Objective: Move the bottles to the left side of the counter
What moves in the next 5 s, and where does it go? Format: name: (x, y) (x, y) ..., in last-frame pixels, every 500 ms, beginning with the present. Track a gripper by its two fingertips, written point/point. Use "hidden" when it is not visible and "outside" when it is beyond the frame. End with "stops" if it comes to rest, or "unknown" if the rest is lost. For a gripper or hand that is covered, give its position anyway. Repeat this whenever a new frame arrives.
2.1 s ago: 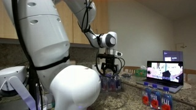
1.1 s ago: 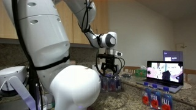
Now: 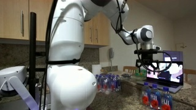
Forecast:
gripper: (154, 74)/(140, 73) (154, 77)/(141, 75) (147, 78)/(136, 76) (146, 79)/(135, 77) (145, 79)/(134, 77) (147, 81)/(137, 78) (149, 82)/(139, 79) (150, 83)/(140, 81) (151, 83)/(141, 81) (151, 85)/(141, 82) (149, 85)/(143, 83)

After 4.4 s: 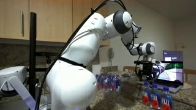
Fiji water bottle: (146, 95) (146, 95) (146, 95) (146, 95) (144, 94) (140, 91) (136, 89) (131, 87) (127, 86) (125, 86) (124, 86)
gripper: (151, 85)/(141, 82) (150, 85)/(142, 83) (148, 85)/(144, 84) (147, 85)/(144, 84) (146, 84)/(143, 83) (143, 81)/(140, 81) (137, 80)/(134, 79) (132, 79)/(130, 78) (128, 79)/(126, 78) (126, 78)/(124, 77) (126, 79)/(124, 78)

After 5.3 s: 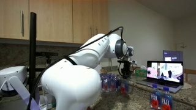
gripper: (126, 79)/(124, 78) (126, 79)/(124, 78) (128, 79)/(123, 77) (130, 75)/(124, 74) (141, 65)/(134, 64) (166, 71)/(152, 70) (184, 84)/(167, 83) (184, 88)/(167, 87) (176, 86)/(160, 83) (171, 85)/(156, 82) (168, 85)/(154, 80)

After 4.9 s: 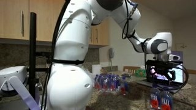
Fiji water bottle: (167, 100) (167, 100) (167, 100) (167, 100) (167, 100) (169, 99) (164, 81) (143, 66) (132, 73) (131, 81) (131, 84)
gripper: (168, 85)/(153, 80) (172, 85)/(158, 81) (174, 89)/(159, 84) (172, 91)/(161, 87) (169, 91)/(164, 89) (172, 90)/(166, 88) (167, 70)/(161, 70) (146, 55)/(141, 55) (133, 65)/(130, 64) (132, 75)/(129, 74) (132, 75)/(130, 74)

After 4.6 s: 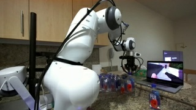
Fiji water bottle: (130, 83) (131, 84) (131, 86) (131, 86) (131, 87) stops
gripper: (132, 75)/(130, 74) (132, 75)/(130, 74) (133, 77)/(130, 77) (132, 78)/(130, 78) (133, 79)/(131, 78) (133, 80)/(131, 79) (132, 80)/(130, 80) stops

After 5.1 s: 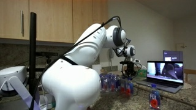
gripper: (131, 80)/(129, 79) (132, 80)/(129, 79) (132, 80)/(130, 80) (132, 80)/(129, 79) (132, 80)/(130, 79) (132, 80)/(130, 79) (133, 82)/(128, 80) (134, 82)/(127, 80) (137, 76)/(130, 74) (147, 75)/(139, 73) (167, 81)/(153, 78)

